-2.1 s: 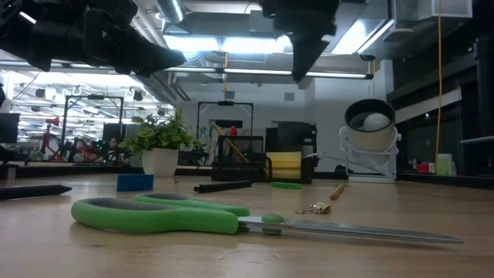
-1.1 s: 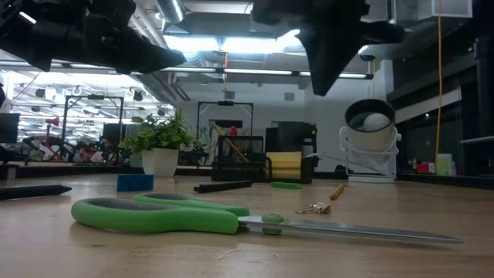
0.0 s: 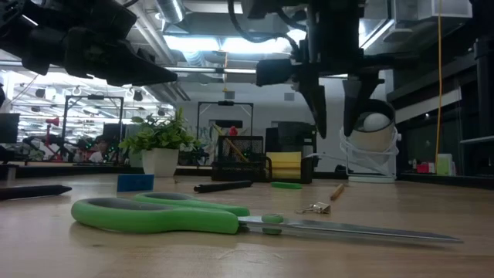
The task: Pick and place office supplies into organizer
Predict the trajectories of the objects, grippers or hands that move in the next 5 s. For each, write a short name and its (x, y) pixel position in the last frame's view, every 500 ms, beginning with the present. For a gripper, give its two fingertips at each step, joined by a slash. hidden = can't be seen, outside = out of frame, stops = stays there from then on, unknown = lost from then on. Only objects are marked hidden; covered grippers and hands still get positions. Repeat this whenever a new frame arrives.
yellow pencil: (337, 192) (337, 192) (337, 192) (337, 192) (337, 192) (337, 192) (341, 192) (345, 192) (354, 193) (371, 191) (361, 169)
robot's left gripper: (176, 78)/(173, 77) (174, 83)/(171, 83) (169, 96)/(166, 96) (168, 97)/(165, 97) stops
robot's right gripper: (322, 140)/(344, 138) (333, 174)/(355, 170) (331, 187)/(350, 184) (327, 171)/(345, 168) (314, 163)/(332, 163) (326, 185)/(345, 188) (333, 193)/(353, 194) (339, 196)/(358, 196) (346, 197)/(355, 197) (349, 197)/(355, 197) (341, 182)/(345, 181)

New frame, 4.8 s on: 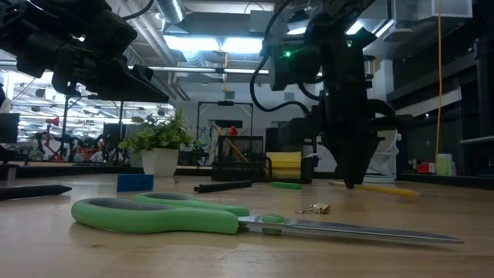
yellow pencil: (375, 188) (339, 139) (309, 97) (287, 66) (269, 93) (252, 92) (234, 85) (241, 103) (248, 121) (250, 134) (243, 139)
robot's right gripper: (347, 189)/(350, 189) (319, 152)/(322, 152) (278, 75)/(282, 76) (271, 53)/(275, 54) (265, 75)/(268, 75) (243, 69)/(246, 69) (233, 69)/(236, 69) (240, 86)/(242, 86) (252, 104)/(254, 104) (246, 111)/(248, 112) (242, 112)/(244, 113)

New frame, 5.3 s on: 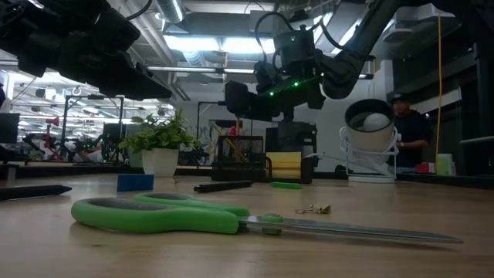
robot's left gripper: (170, 94)/(167, 93) (171, 94)/(167, 93) (161, 72)/(157, 70) (130, 53)/(130, 53) (153, 51)/(150, 48) (144, 47)/(139, 42) (160, 63)/(156, 60) (161, 93)/(157, 89) (146, 141)/(147, 139) (134, 168)/(137, 167) (121, 178)/(124, 178)
robot's right gripper: (238, 112)/(243, 113) (236, 93)/(242, 94) (232, 60)/(234, 61) (225, 45)/(226, 45) (236, 63)/(236, 63) (241, 43)/(242, 45) (280, 49)/(281, 50) (288, 59)/(289, 61) (294, 73)/(294, 74) (296, 78)/(296, 79) (298, 83)/(298, 84)

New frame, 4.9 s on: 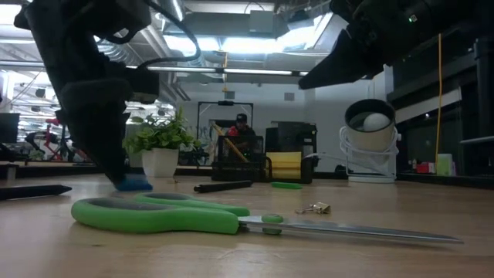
blue eraser: (133, 183) (130, 187) (130, 187) (135, 182) (159, 151) (203, 99) (224, 98) (233, 125) (238, 142) (239, 157) (240, 169)
robot's left gripper: (119, 179)/(122, 179) (127, 177)/(130, 177) (126, 191)/(130, 194) (130, 190)/(132, 192) (155, 149)/(157, 149) (208, 92)/(210, 91) (220, 95)/(223, 95) (231, 123)/(233, 125) (233, 145)/(235, 147) (231, 159)/(232, 161) (235, 152)/(237, 156)

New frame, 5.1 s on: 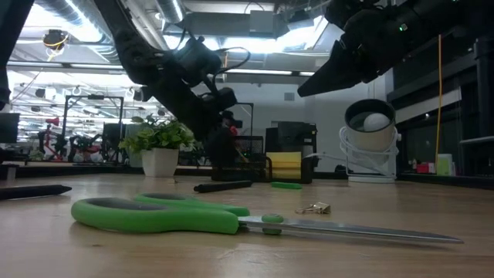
green eraser: (286, 185) (286, 185) (286, 185) (286, 185) (286, 185) (286, 185) (286, 185) (286, 183) (266, 158) (237, 127) (236, 135)
robot's left gripper: (235, 151)/(237, 155) (242, 98)/(245, 99) (228, 54)/(225, 48) (182, 41)/(174, 31) (165, 70)/(159, 63) (160, 109)/(157, 105) (153, 120)/(151, 116) stops
robot's right gripper: (297, 91)/(297, 91) (297, 91)/(297, 91) (298, 83)/(298, 84) (306, 97)/(306, 98) (291, 140)/(294, 143) (278, 177)/(284, 176) (280, 190)/(286, 189) (282, 191)/(285, 190) (262, 157)/(264, 157) (236, 116)/(239, 116) (233, 137)/(237, 137)

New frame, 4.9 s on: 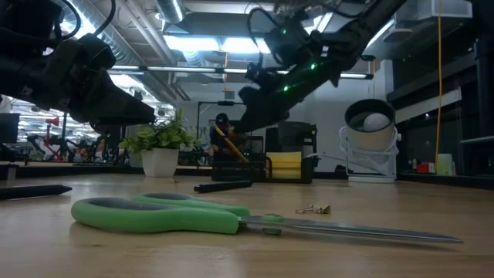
green eraser: (235, 131) (238, 144) (241, 156) (238, 165) (236, 174) stops
robot's left gripper: (155, 119)/(154, 114) (155, 119)/(154, 114) (155, 119)/(154, 114) (155, 119)/(154, 115) (171, 95)/(169, 90) (159, 86)/(156, 82) (39, 84)/(35, 78) outside (3, 126)/(8, 128) outside outside
robot's right gripper: (235, 129)/(239, 129) (236, 150)/(239, 150) (237, 150)/(241, 149) (236, 149)/(243, 148) (217, 117)/(225, 117) (236, 91)/(238, 91) (292, 100)/(292, 100) stops

